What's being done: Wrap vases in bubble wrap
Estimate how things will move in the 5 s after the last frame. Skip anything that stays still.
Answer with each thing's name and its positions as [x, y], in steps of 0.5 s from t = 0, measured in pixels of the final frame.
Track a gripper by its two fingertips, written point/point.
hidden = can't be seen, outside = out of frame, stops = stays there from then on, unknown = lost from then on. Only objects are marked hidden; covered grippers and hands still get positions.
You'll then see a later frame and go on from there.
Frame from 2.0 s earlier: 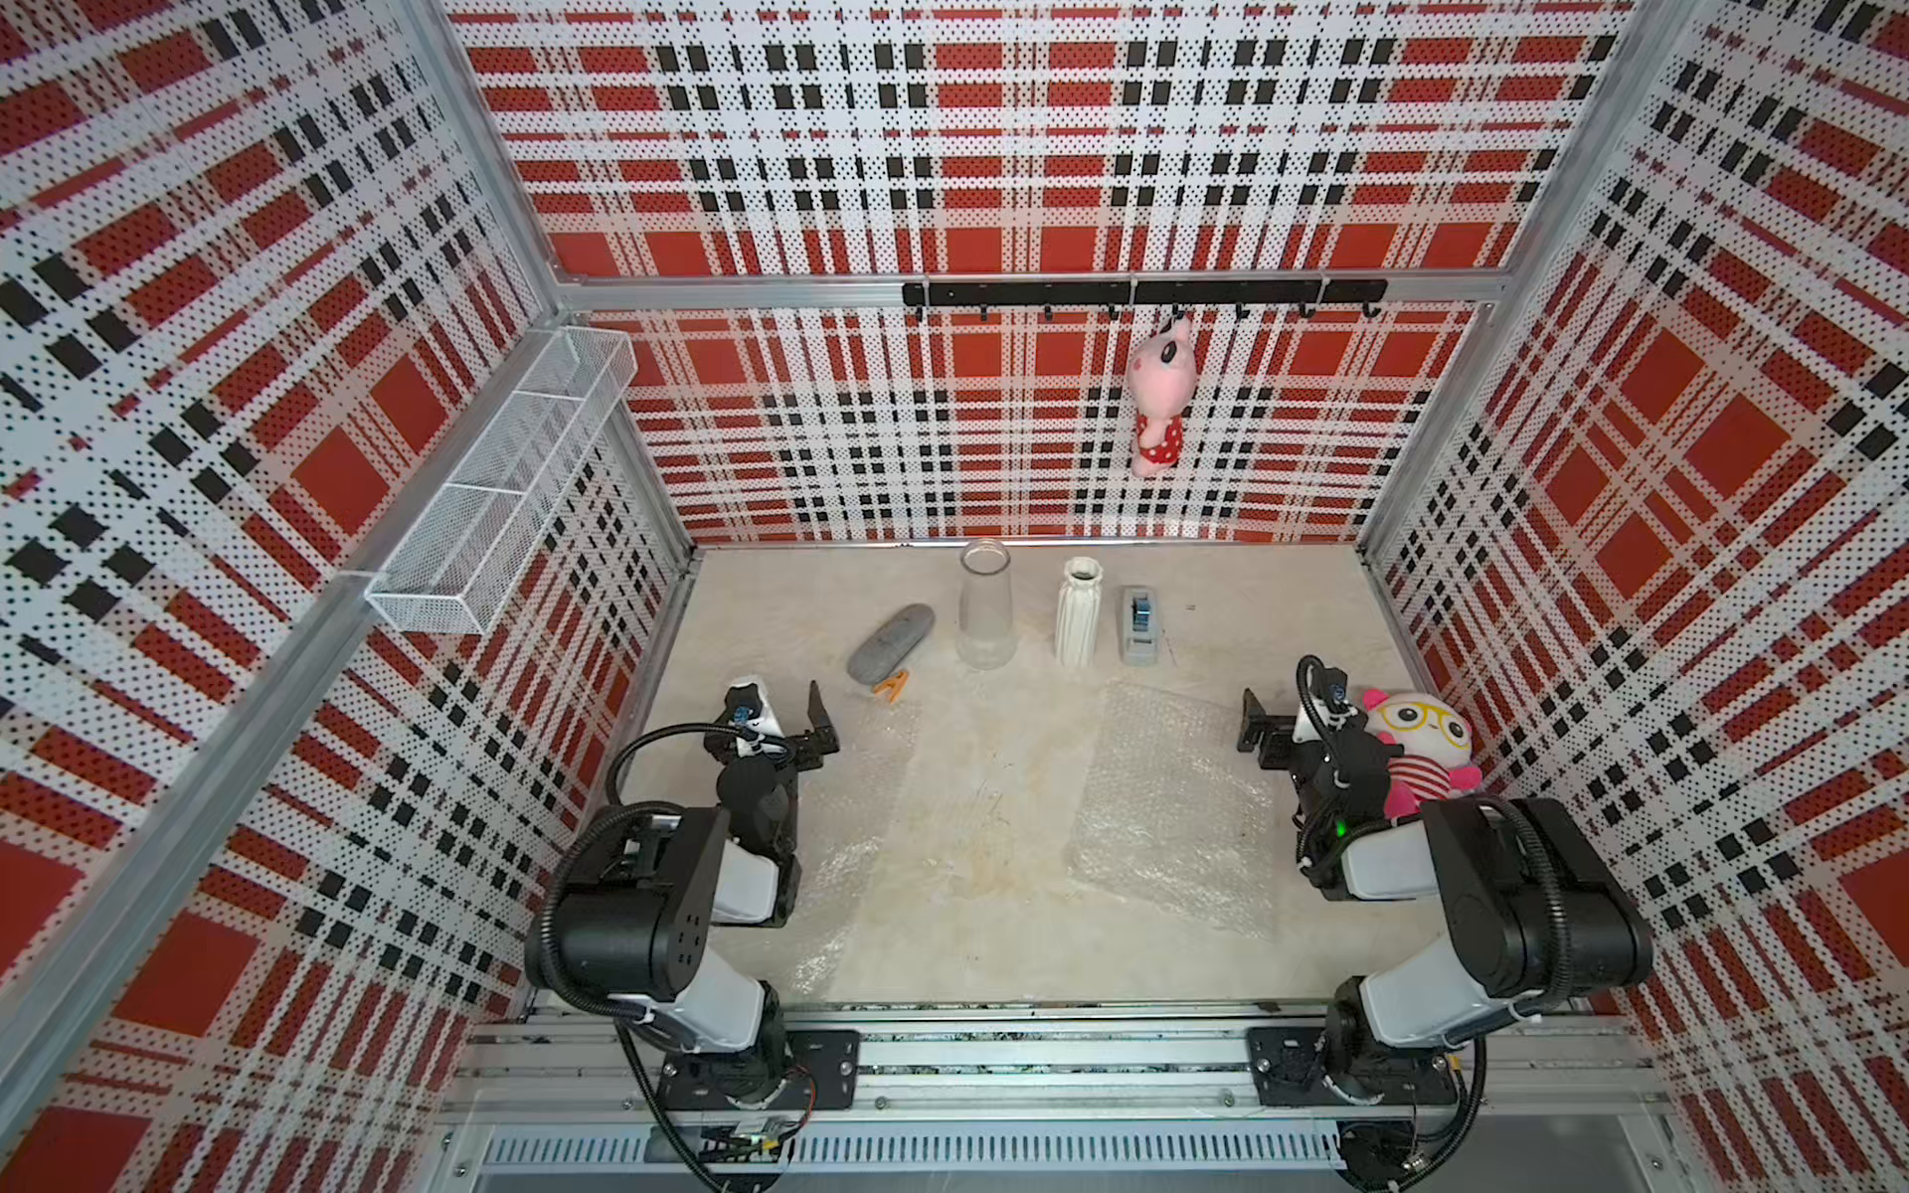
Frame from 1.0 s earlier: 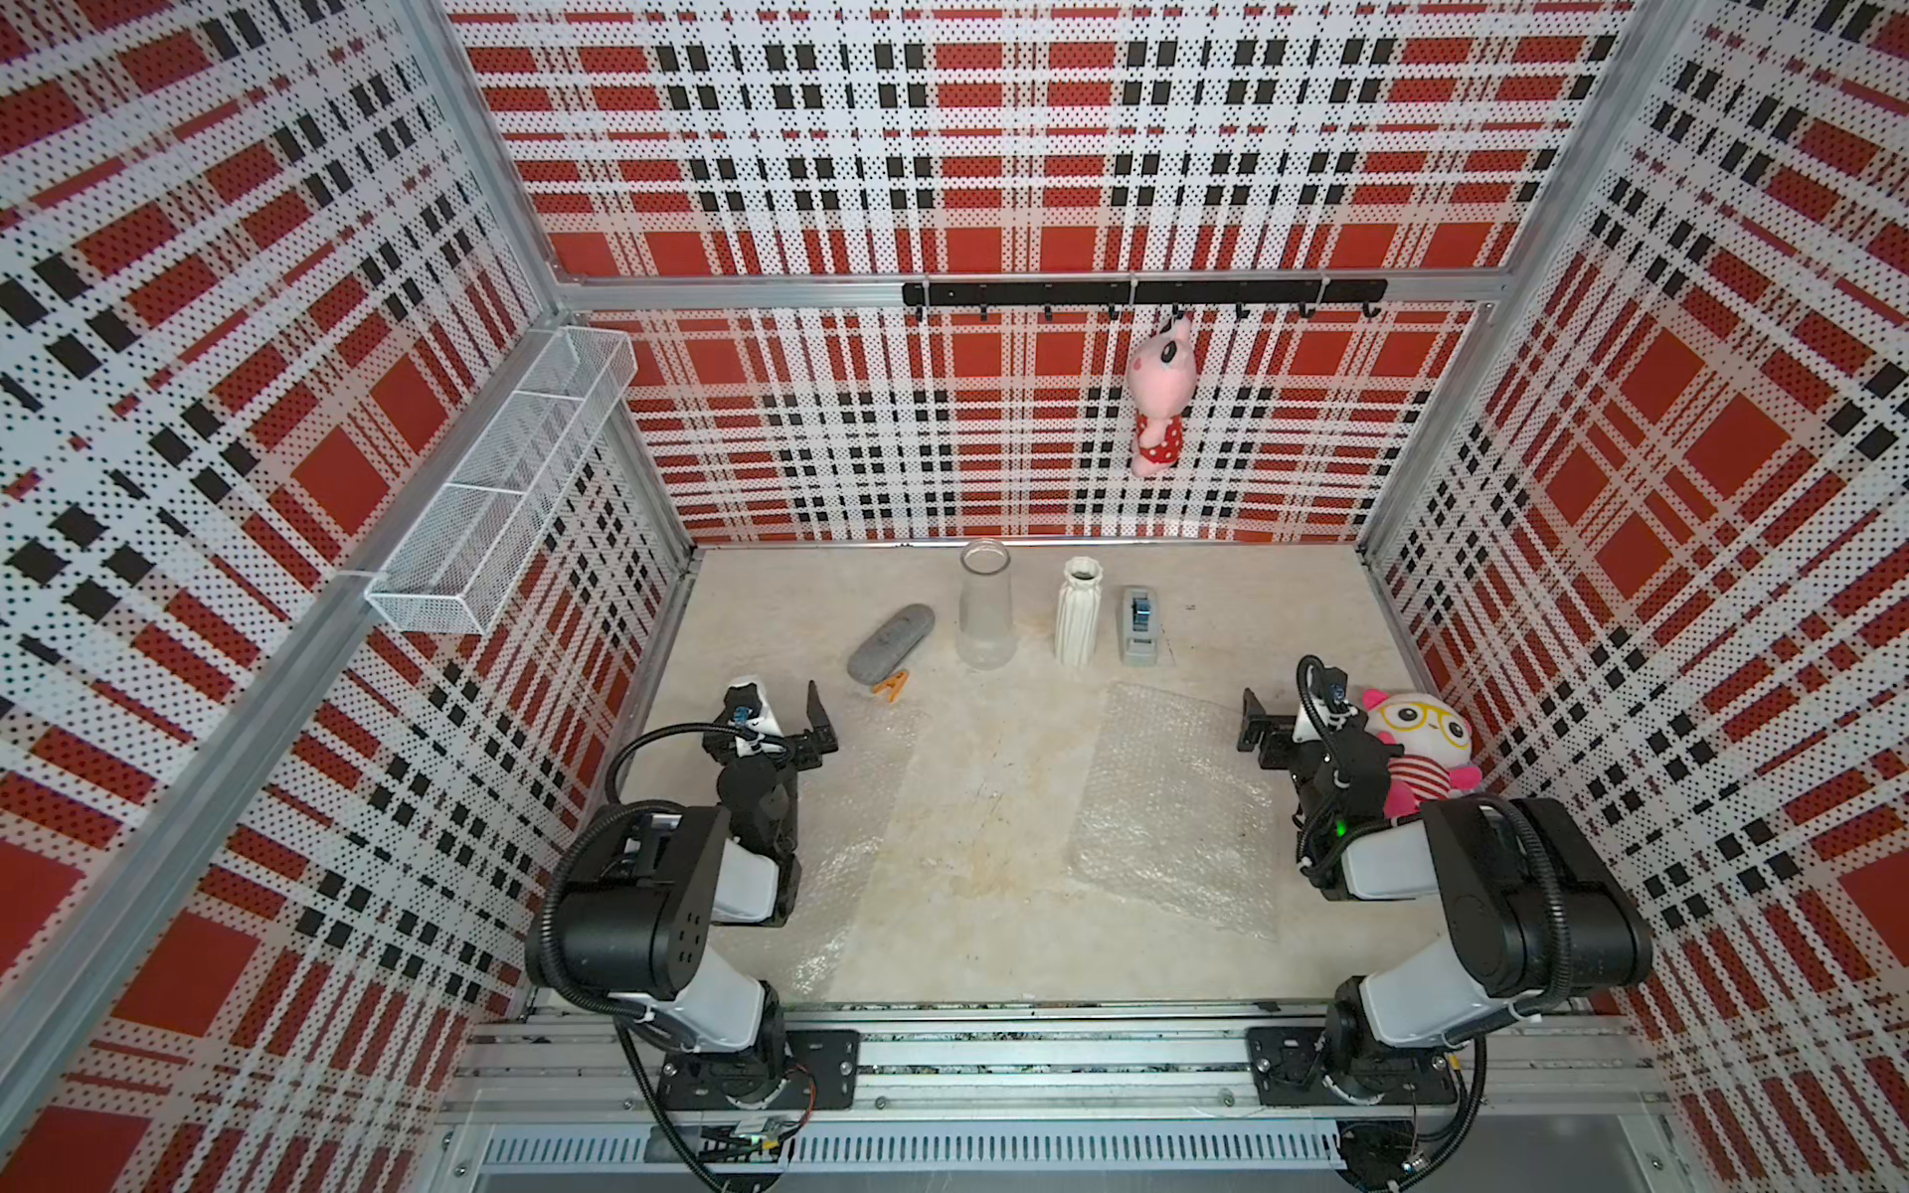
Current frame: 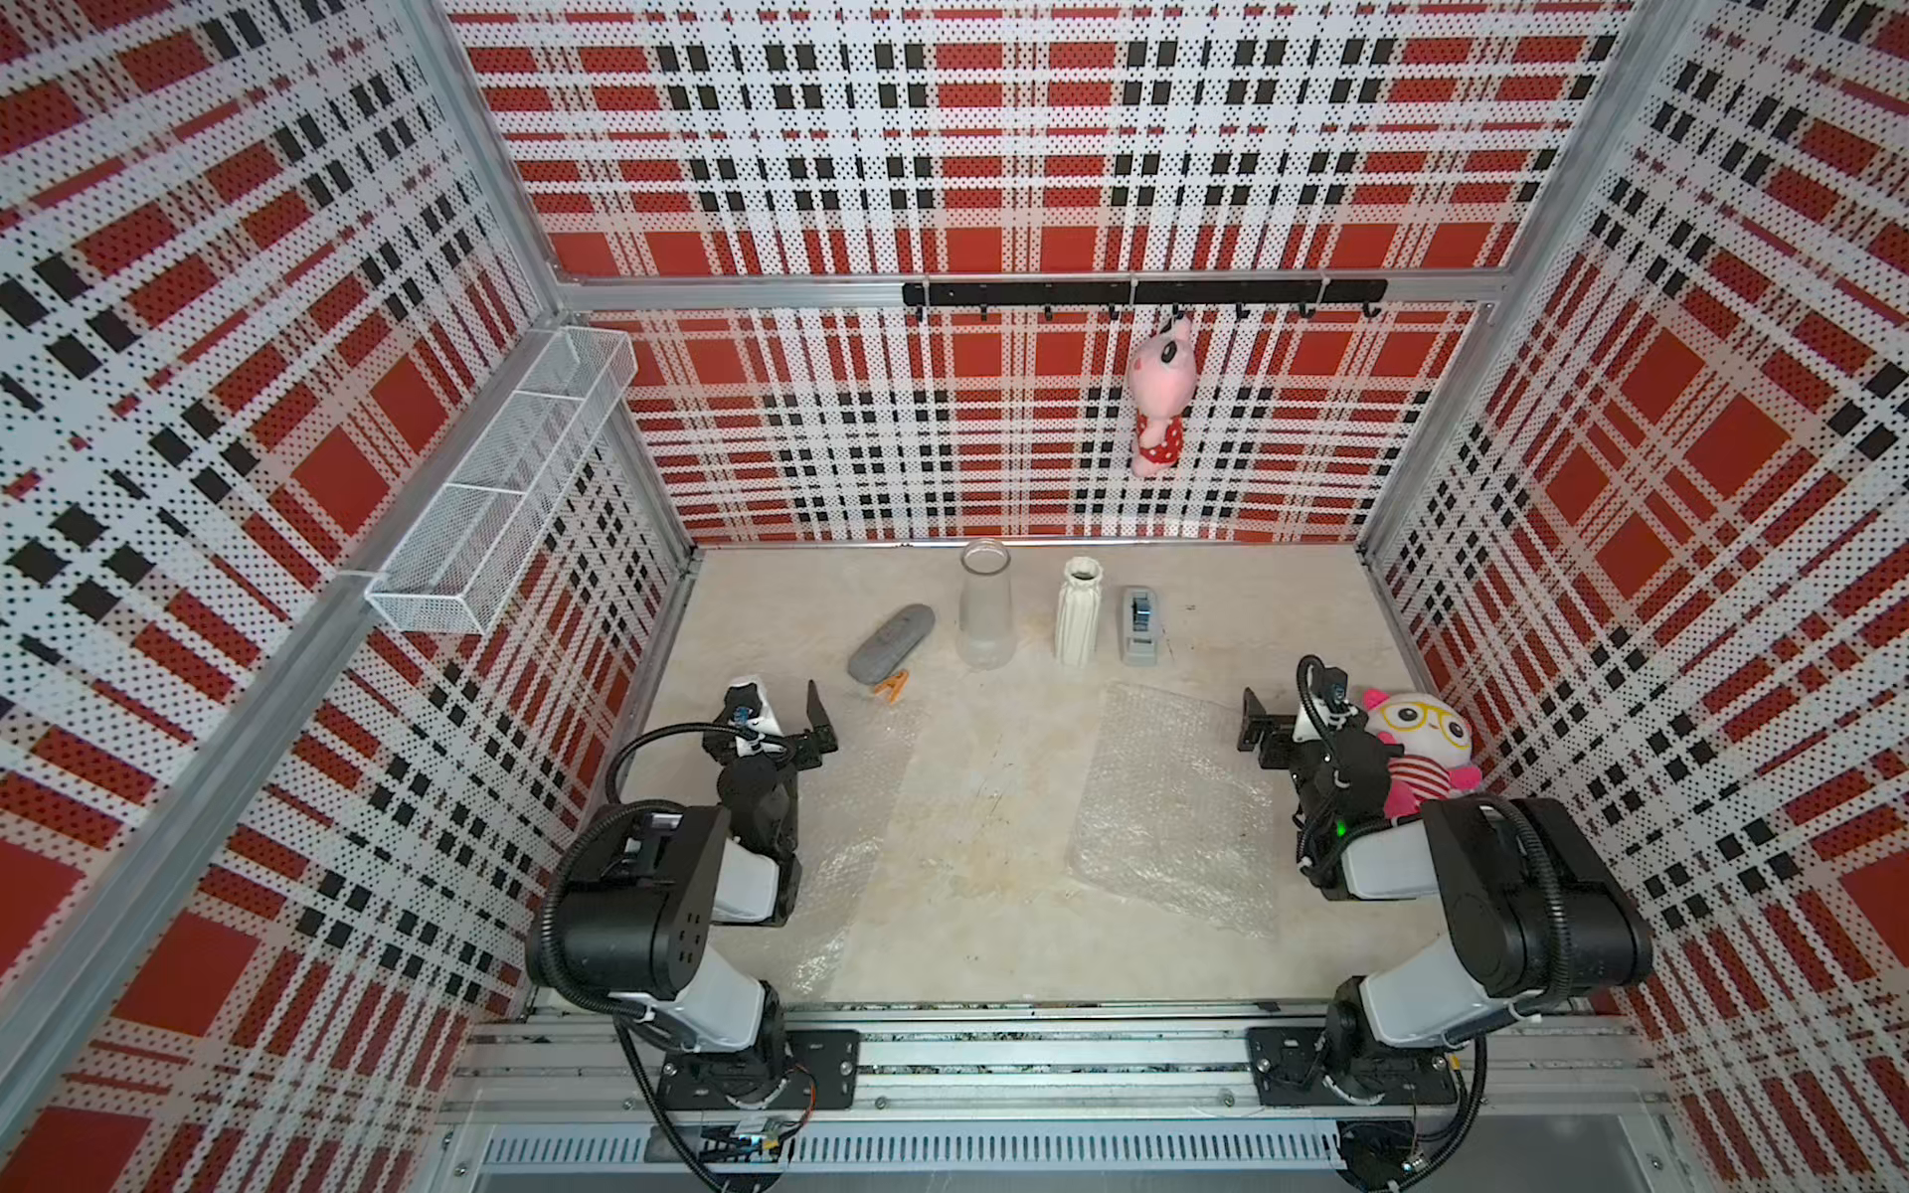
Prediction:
white ribbed vase: [1080, 611] [1080, 611] [1080, 611] [1080, 611] [1080, 611] [1080, 611] [1080, 611] [1097, 630] [1139, 676] [1181, 722] [1113, 758]
bubble wrap sheet: [1178, 802] [1178, 802] [1178, 802] [1178, 802] [1178, 802] [1178, 802] [1178, 802] [1178, 802] [1178, 802] [1178, 802] [1142, 823]
robot's left gripper: [736, 699]/[812, 685] [745, 676]/[828, 656] [806, 696]/[869, 669] [812, 737]/[861, 696] [823, 743]/[871, 701] stops
robot's right gripper: [1248, 692]/[1322, 694] [1300, 610]/[1378, 637] [1244, 598]/[1312, 626] [1158, 603]/[1231, 615] [1053, 608]/[1115, 603] [1049, 594]/[1104, 590] [1047, 595]/[1099, 590] [1056, 591]/[1097, 585] [1099, 582]/[1143, 570] [1151, 693]/[1193, 673] [1069, 735]/[1103, 711]

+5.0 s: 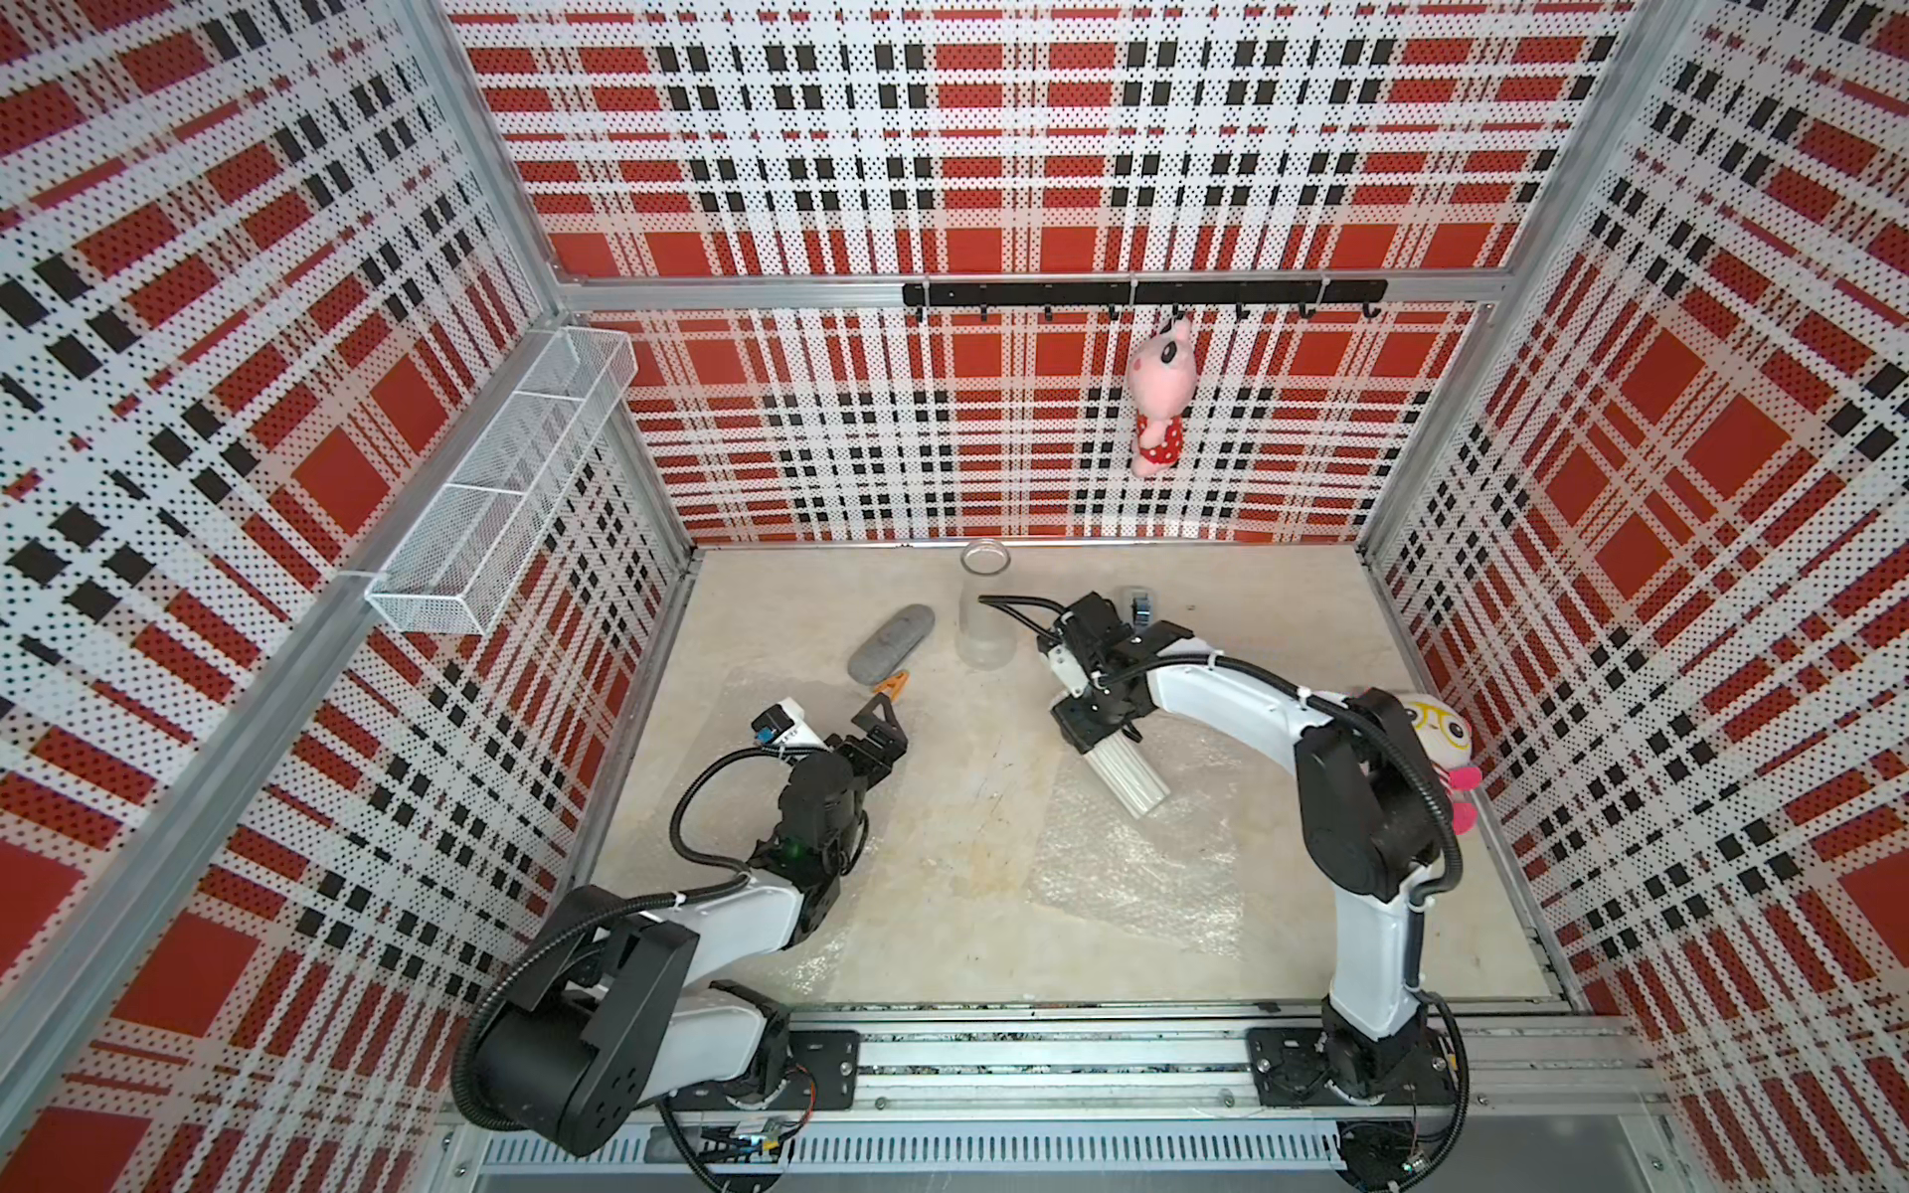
white ribbed vase: [1113, 758] [1089, 725] [1126, 764] [1121, 798] [1113, 793] [1110, 799] [1107, 805] [1095, 811] stops
bubble wrap sheet: [1142, 823] [1098, 796] [1099, 803] [1099, 814] [1095, 814] stops
robot's right gripper: [1069, 735]/[1103, 711] [1045, 701]/[1079, 674] [1089, 772]/[1118, 738] [1067, 791]/[1094, 756] [1074, 740]/[1131, 689] [1081, 800]/[1126, 758] [1091, 817]/[1120, 783] [1078, 823]/[1100, 780] [1083, 850]/[1102, 806] [1083, 844]/[1102, 800] [1075, 856]/[1105, 787]

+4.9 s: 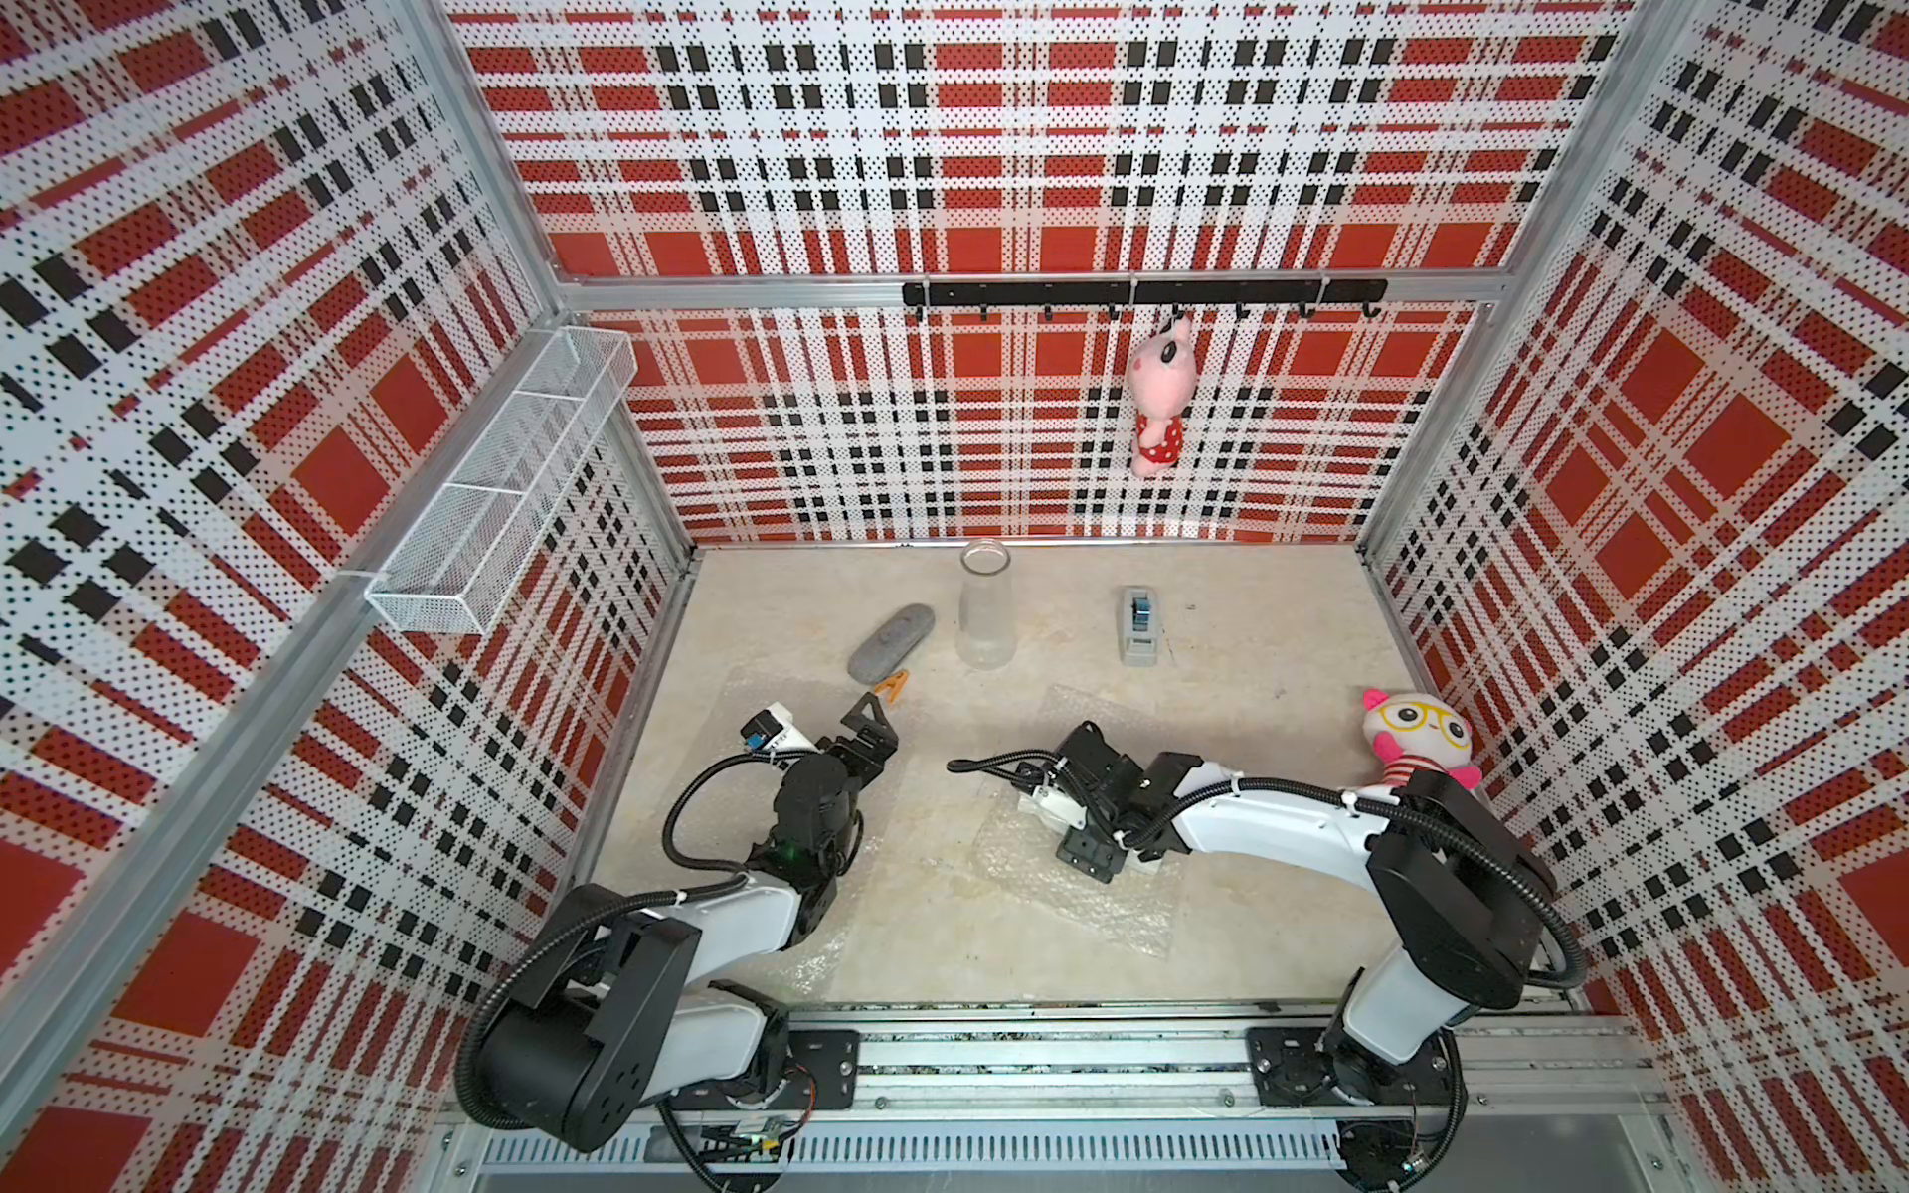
robot's left gripper: [826, 738]/[871, 696] [826, 738]/[870, 696] [824, 736]/[869, 694] [824, 736]/[869, 694] [824, 736]/[869, 694] [824, 736]/[870, 695] [831, 732]/[883, 697] [940, 761]/[1005, 751] [994, 759]/[1059, 756] stops
robot's right gripper: [1078, 851]/[1102, 793] [1054, 823]/[1096, 757] [1057, 920]/[1077, 877] [1060, 928]/[1075, 894] [1067, 879]/[1069, 876] [1081, 813]/[1083, 811] [1093, 784]/[1095, 781] [1096, 771]/[1098, 770] [1094, 774]/[1096, 773] [1094, 776]/[1098, 773] [1095, 782]/[1120, 765]

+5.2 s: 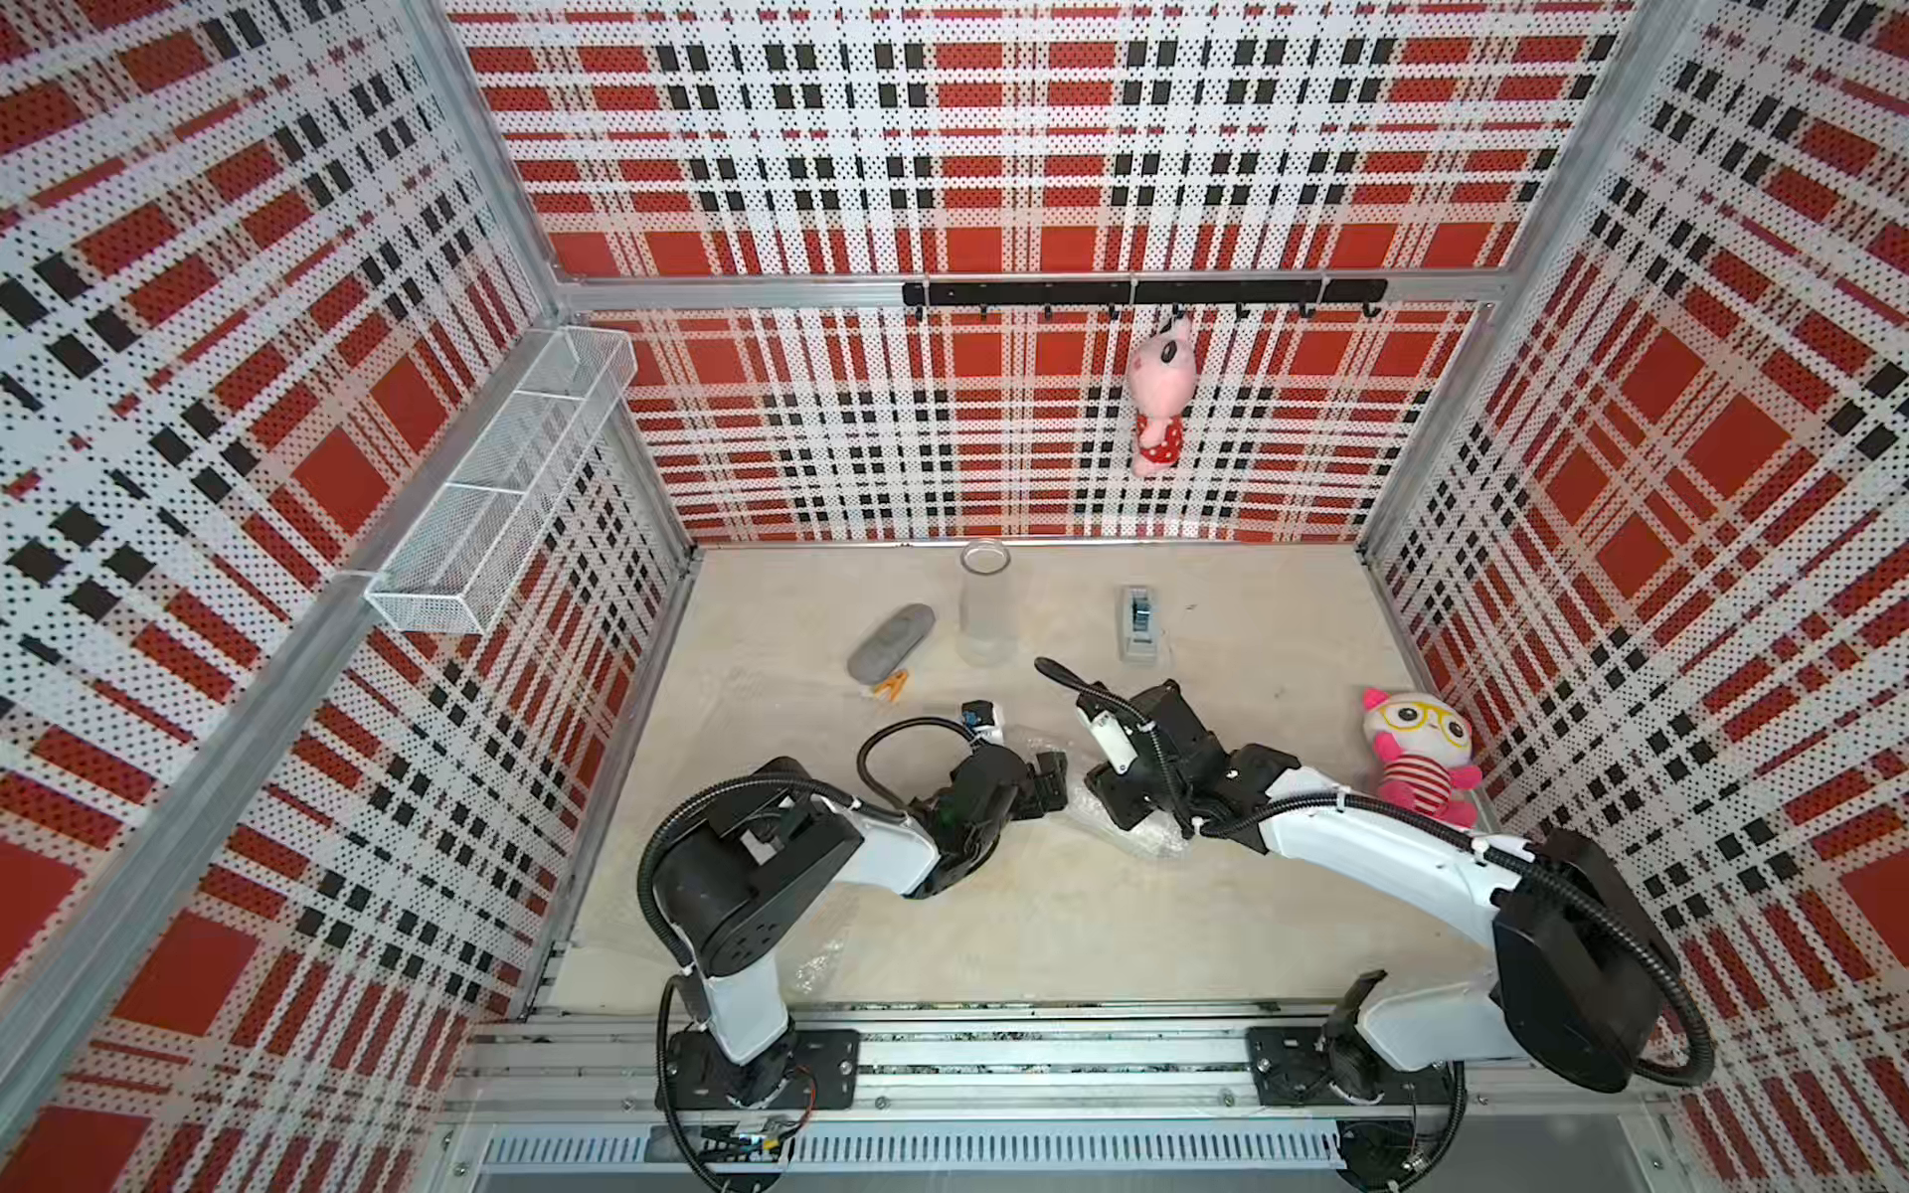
white ribbed vase: [1118, 805] [1116, 802] [1110, 799] [1105, 810] [1100, 820] [1084, 820] [1055, 796] [1039, 790] stops
bubble wrap sheet: [1110, 799] [1110, 799] [1104, 796] [1099, 806] [1094, 815] [1078, 816] [1056, 795] stops
robot's left gripper: [1002, 768]/[1065, 760] [1004, 766]/[1066, 757] [1000, 764]/[1062, 754] [996, 763]/[1058, 753] [989, 761]/[1050, 749] [928, 753]/[986, 731] [829, 764]/[879, 727] [925, 797]/[965, 775] [994, 782]/[1022, 763] [1010, 794]/[1040, 771] [1017, 783]/[1040, 764]
robot's right gripper: [1088, 784]/[1116, 763] [1074, 832]/[1116, 789] [1067, 825]/[1108, 782] [1074, 833]/[1123, 780] [1076, 840]/[1116, 797] [1061, 850]/[1090, 814] [1034, 822]/[1066, 800] stops

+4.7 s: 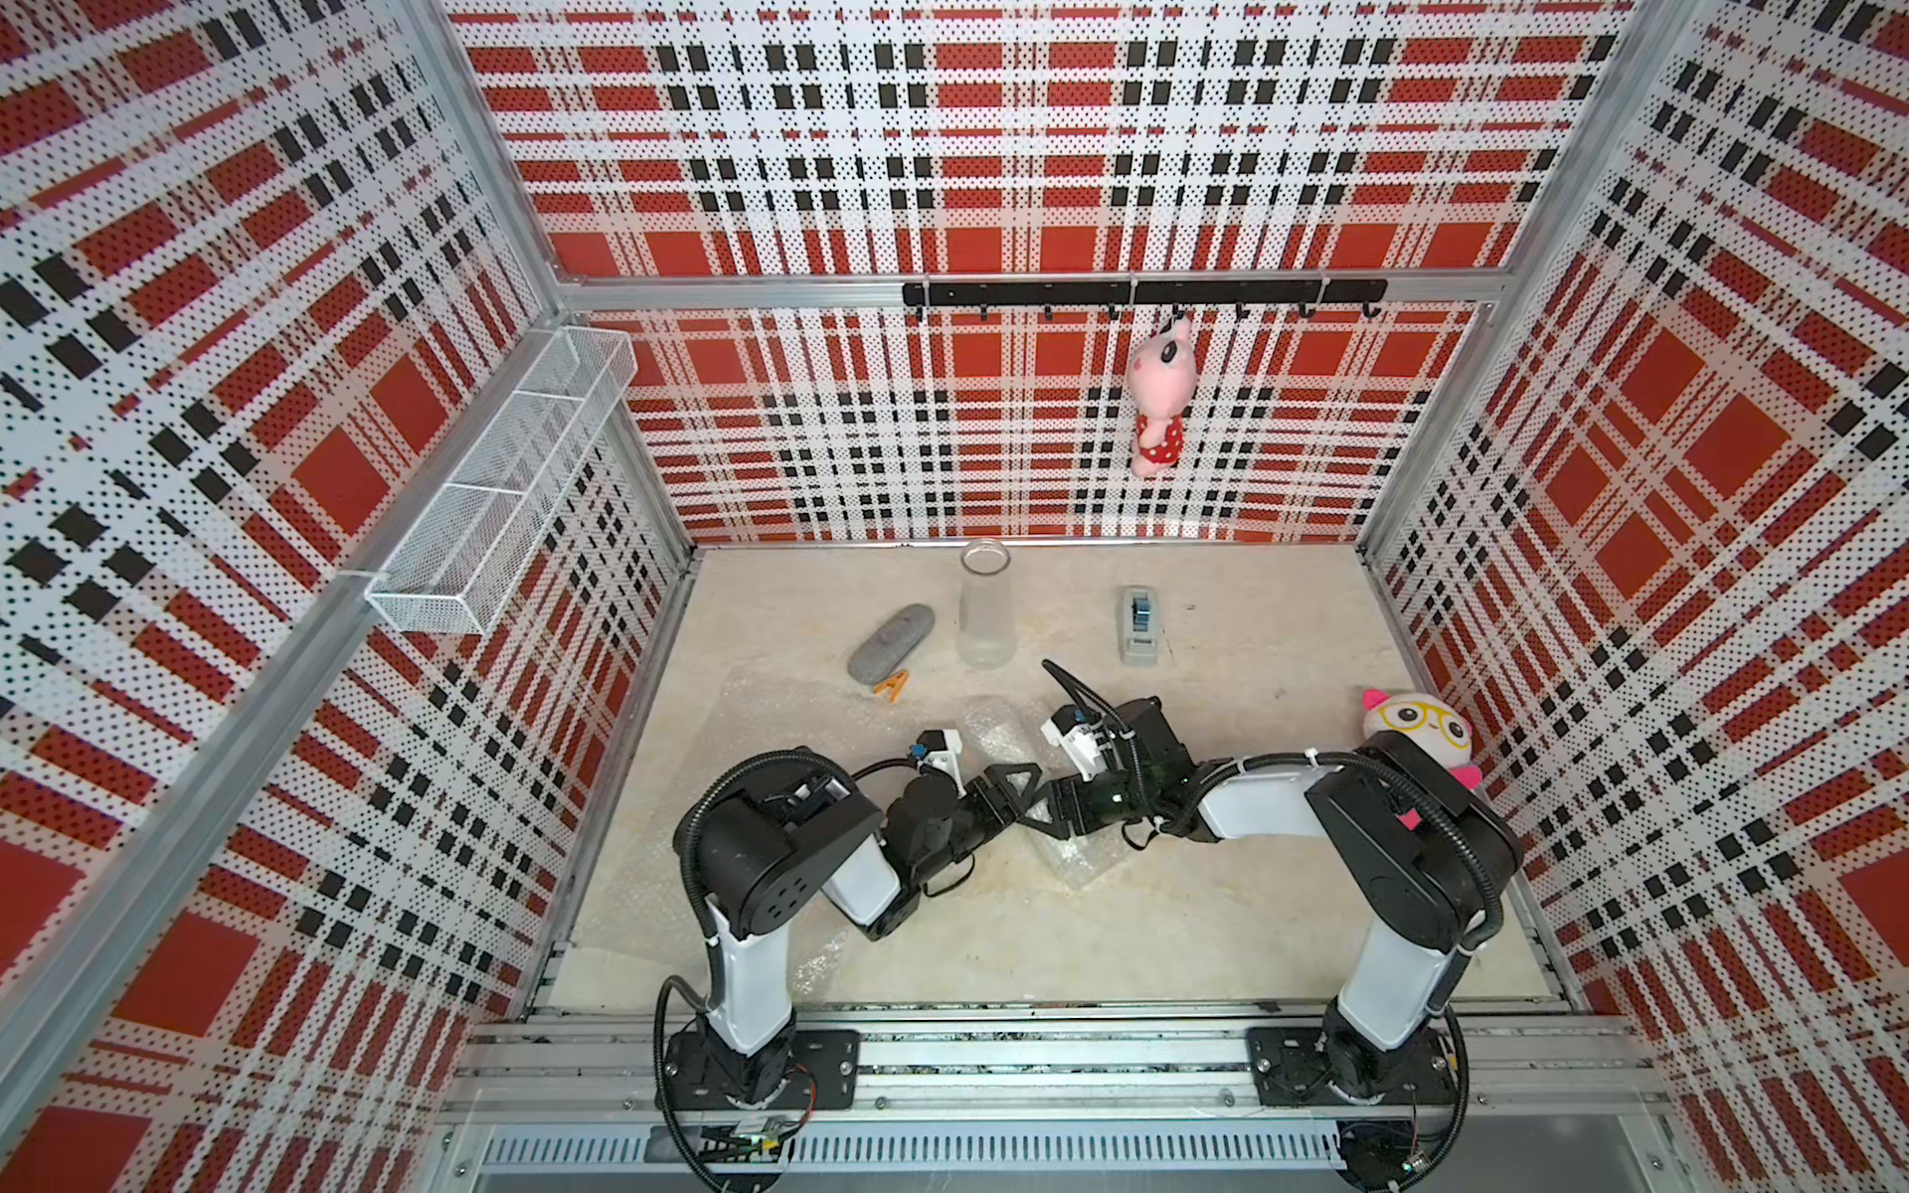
robot's right gripper: [1018, 819]/[1045, 810] [1025, 822]/[1073, 803] [1100, 741]/[1148, 734] [1064, 787]/[1096, 789] [1056, 791]/[1096, 793] [1060, 801]/[1081, 806] [1064, 796]/[1066, 797] [1069, 786]/[1071, 786] [1042, 780]/[1052, 781] [1028, 776]/[1038, 776] [1088, 746]/[1103, 746]

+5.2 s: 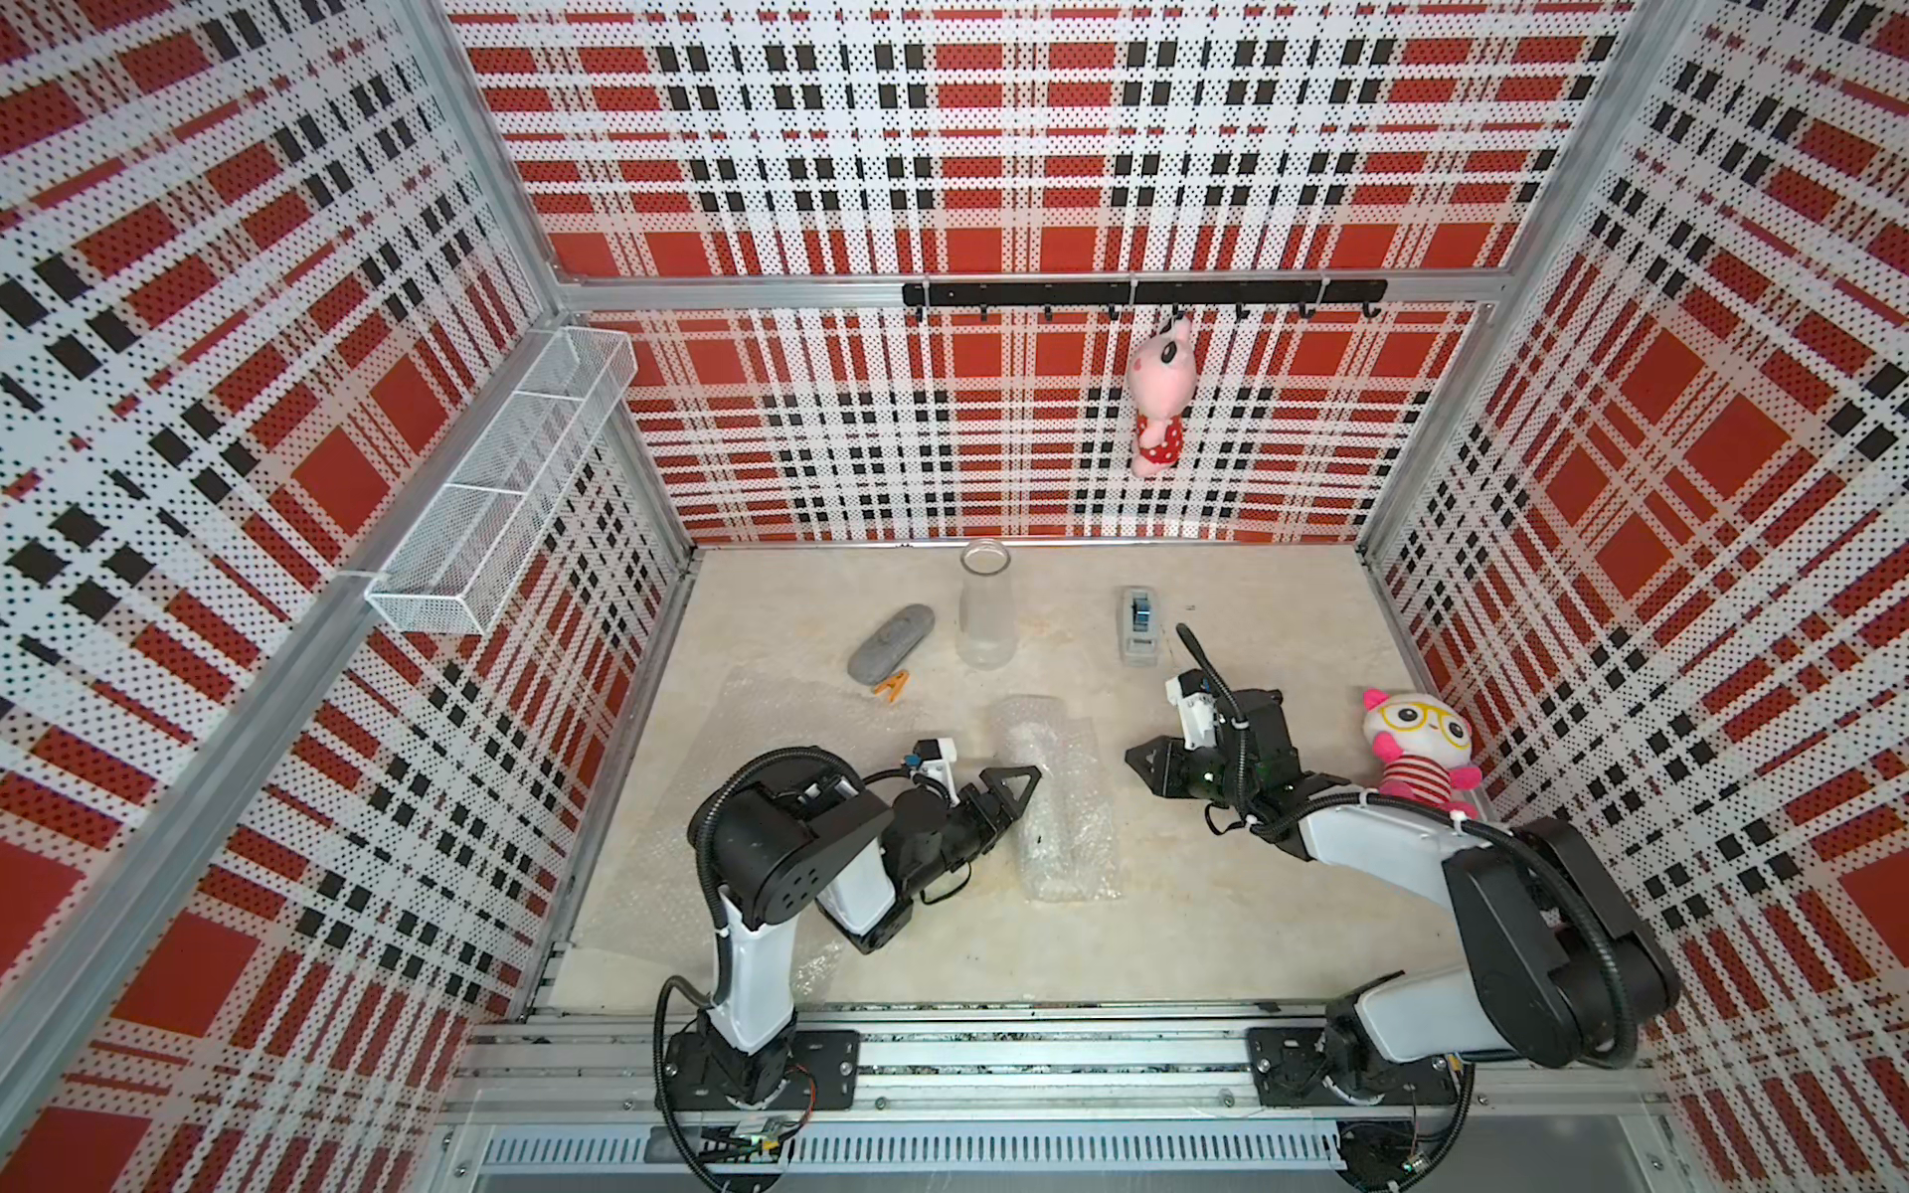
bubble wrap sheet: [1053, 796] [1053, 796] [1046, 796] [1039, 792] [1036, 790] [1035, 790] [1035, 793] [1016, 798] stops
robot's right gripper: [1126, 757]/[1136, 757] [1100, 800]/[1109, 798] [1066, 806]/[1078, 804] [1051, 798]/[1065, 796] [1043, 789]/[1058, 786] [1046, 792]/[1061, 790] [1142, 702]/[1187, 707] [1151, 592]/[1178, 599] [1135, 607]/[1160, 613] [1129, 623]/[1151, 628] [1129, 624]/[1147, 629]

